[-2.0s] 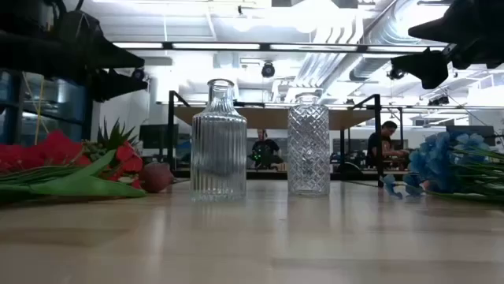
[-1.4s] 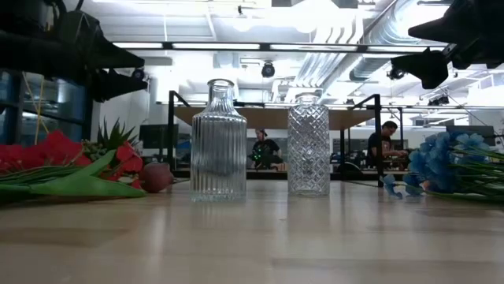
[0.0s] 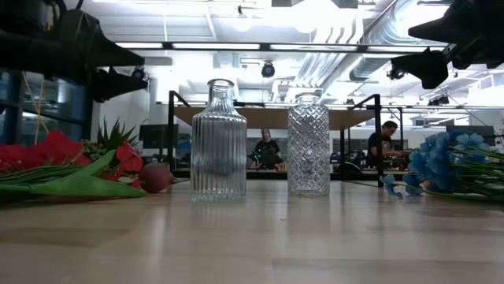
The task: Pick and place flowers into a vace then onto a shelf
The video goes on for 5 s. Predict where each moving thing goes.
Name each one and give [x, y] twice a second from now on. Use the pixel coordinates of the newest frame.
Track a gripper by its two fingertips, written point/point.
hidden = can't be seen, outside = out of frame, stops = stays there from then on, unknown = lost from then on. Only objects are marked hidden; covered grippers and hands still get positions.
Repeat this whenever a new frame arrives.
robot's left gripper: [148, 83]/[144, 57] [148, 38]/outside [146, 32]/outside outside outside outside outside outside outside outside outside
robot's right gripper: [404, 48]/[387, 73] outside/[395, 20] outside outside/[418, 7] outside/[414, 13] outside outside outside outside outside outside

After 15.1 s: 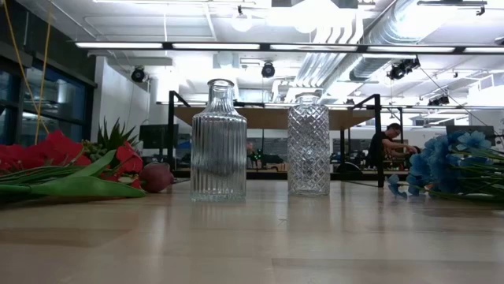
orange-red tulip: [472, 185] [455, 185] [457, 183] [477, 174] [470, 156] [455, 140] hidden hidden hidden hidden hidden
bunch of blue flowers: [454, 166] [434, 169] [427, 172] [434, 174] stops

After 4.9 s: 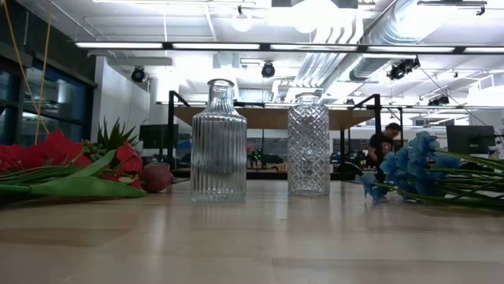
robot's right gripper: outside outside outside outside outside outside outside outside outside outside [315, 11]/[315, 11]

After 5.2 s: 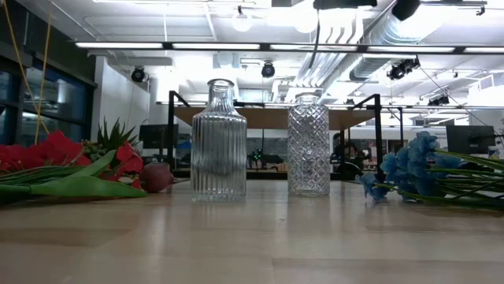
orange-red tulip: [317, 25] [313, 30] [308, 34] [301, 36] [301, 36] [300, 37] [298, 41] [285, 49] [269, 58] [275, 51] [273, 51]
robot's right gripper: [313, 21]/[313, 21] [307, 33]/[307, 33] [306, 41]/[306, 41] [301, 52]/[301, 52] [299, 49]/[299, 49] [297, 53]/[297, 53] [295, 54]/[295, 54] [295, 55]/[296, 55] [292, 58]/[297, 60] [293, 41]/[299, 43] outside

